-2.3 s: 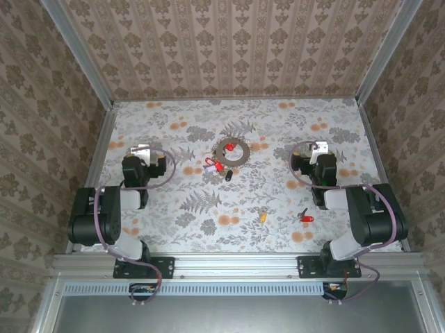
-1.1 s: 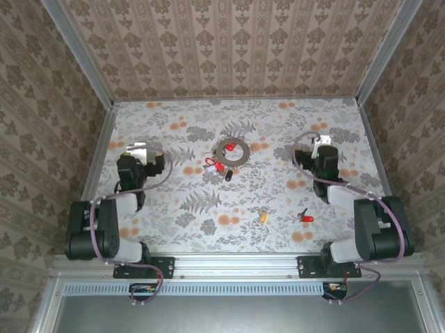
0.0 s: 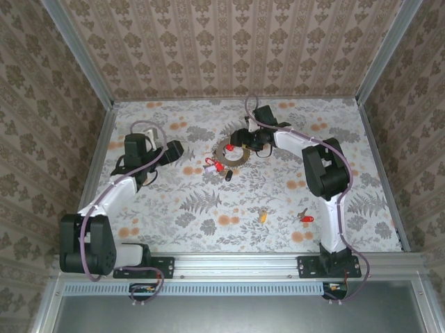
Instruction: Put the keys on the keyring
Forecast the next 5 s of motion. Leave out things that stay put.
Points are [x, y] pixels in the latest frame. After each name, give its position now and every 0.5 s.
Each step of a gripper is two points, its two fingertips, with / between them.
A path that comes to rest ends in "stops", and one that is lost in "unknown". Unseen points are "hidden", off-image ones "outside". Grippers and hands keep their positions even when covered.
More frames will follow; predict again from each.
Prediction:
large metal keyring with tagged keys: [230, 155] [231, 160] [228, 176] [227, 183] [227, 183] [227, 183] [227, 183] [225, 182] [226, 172] [228, 161] [229, 151]
robot's left gripper: [161, 154]/[179, 147] [188, 149]/[201, 145] [203, 159]/[212, 156] [212, 170]/[220, 169] [214, 178]/[219, 177] [215, 179]/[219, 178] [215, 177]/[219, 177] [215, 175]/[219, 173] [197, 153]/[212, 148] [205, 149]/[213, 142] [214, 144]/[216, 142]
robot's right gripper: [232, 143]/[243, 146] [232, 157]/[242, 161] [231, 174]/[241, 178] [243, 169]/[253, 172] [240, 169]/[250, 171] [238, 170]/[245, 172] [238, 171]/[242, 173] [238, 173]/[239, 173] [246, 156]/[246, 156] [247, 145]/[247, 145] [245, 144]/[245, 144]

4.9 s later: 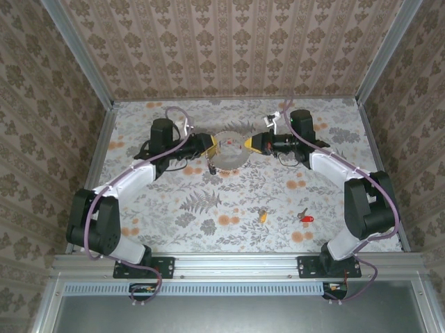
large metal keyring with tagged keys: [229, 151] [228, 149] [228, 138] [227, 126] [225, 123] [224, 121] [222, 122] [222, 126] [220, 143] [218, 157] [220, 157]
robot's left gripper: [213, 145]/[216, 142] [213, 140]/[214, 140] [209, 130]/[209, 130] [208, 123]/[208, 123] [206, 120]/[207, 120] [203, 119]/[203, 119] [202, 121]/[202, 121] [202, 121]/[202, 121] [194, 128]/[195, 128] [205, 142]/[205, 142] [210, 142]/[210, 142]
robot's right gripper: [245, 144]/[245, 145] [247, 140]/[249, 142] [271, 134]/[285, 133] [250, 164]/[257, 157] [230, 163]/[234, 159] [226, 154]/[229, 151] [225, 152]/[229, 148] [224, 153]/[228, 149] [275, 136]/[286, 131] [247, 133]/[255, 130] [232, 139]/[237, 139]

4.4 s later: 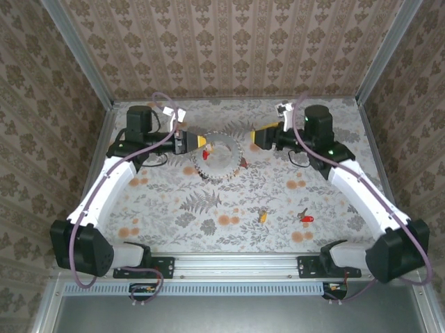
large metal keyring with tagged keys: [218, 157] [220, 157] [221, 157] [229, 148] [239, 136] [241, 132] [241, 130] [241, 129] [242, 136] [238, 142] [238, 143]
robot's left gripper: [204, 141]/[204, 141] [209, 142]/[209, 142] [212, 141]/[212, 141] [196, 142]/[209, 140] [209, 149]/[221, 142] [224, 137]/[231, 131] [227, 128]/[229, 127] [227, 124]/[228, 123] [229, 125]/[229, 125] [226, 130]/[227, 130] [227, 131]/[227, 131]
robot's right gripper: [252, 133]/[261, 130] [234, 138]/[240, 139] [231, 142]/[232, 142] [242, 139]/[243, 139] [256, 127]/[256, 128] [259, 125]/[259, 126] [258, 125]/[259, 126] [270, 127]/[274, 130] [279, 152]/[288, 145] [262, 167]/[264, 163] [259, 165]/[263, 160]

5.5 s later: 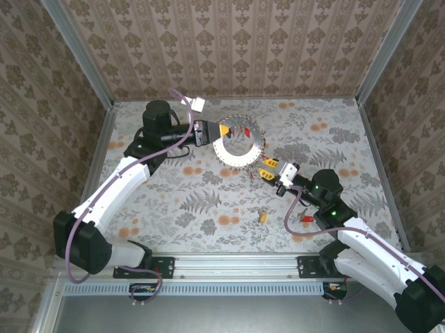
large metal keyring with tagged keys: [238, 142] [234, 143] [232, 142] stops
robot's left gripper: [226, 129]/[227, 129] [221, 131]/[222, 131] [219, 129]/[220, 129] stops
robot's right gripper: [259, 168]/[262, 162] [250, 174]/[253, 169] [248, 171]/[250, 167] [246, 166]/[249, 162] [248, 165]/[250, 160] [249, 170]/[252, 164] [246, 169]/[249, 164] [245, 170]/[247, 165] [245, 167]/[247, 162] [244, 165]/[246, 161] [245, 161]/[247, 158]

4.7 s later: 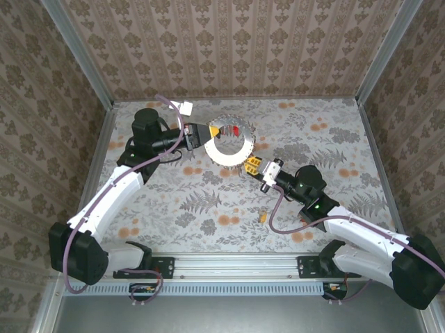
large metal keyring with tagged keys: [229, 141] [229, 140] [229, 141] [230, 141] [229, 142] [229, 148] [231, 161] [233, 178] [222, 203] [223, 205] [230, 204]
robot's left gripper: [217, 130]/[217, 130] [216, 129]/[217, 129] [217, 130]/[218, 130] [217, 130]/[218, 130] [216, 130]/[217, 130] [213, 140]/[215, 139] [208, 162]/[216, 158] [185, 171]/[197, 170] [186, 170]/[196, 174] [199, 176]/[206, 184] [217, 180]/[220, 188]
robot's right gripper: [244, 162]/[246, 160] [245, 161]/[248, 157] [246, 158]/[249, 154] [246, 159]/[249, 156] [248, 158]/[248, 157] [247, 160]/[248, 160] [243, 157]/[244, 156] [240, 168]/[240, 167] [221, 193]/[221, 192] [227, 196]/[227, 196] [234, 191]/[234, 190]

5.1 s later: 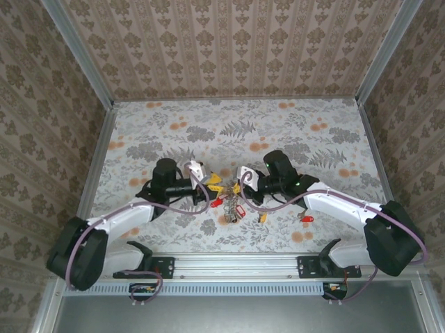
robot's left gripper: [221, 180]/[223, 188] [229, 185]/[229, 193] [232, 186]/[233, 191] [234, 189]/[234, 190] [234, 189]/[234, 189] [234, 188]/[235, 190] [235, 189]/[235, 190] [235, 187]/[235, 187] [233, 184]/[233, 184] [226, 181]/[226, 181] [225, 183]/[225, 183]
robot's right gripper: [234, 190]/[234, 190] [236, 192]/[236, 191] [236, 192]/[236, 192] [236, 191]/[236, 190] [236, 189]/[236, 187] [236, 189]/[236, 188] [236, 190]/[236, 189] [241, 189]/[243, 182] [267, 195]/[275, 195] [264, 205]/[273, 207] [261, 207]/[269, 209]

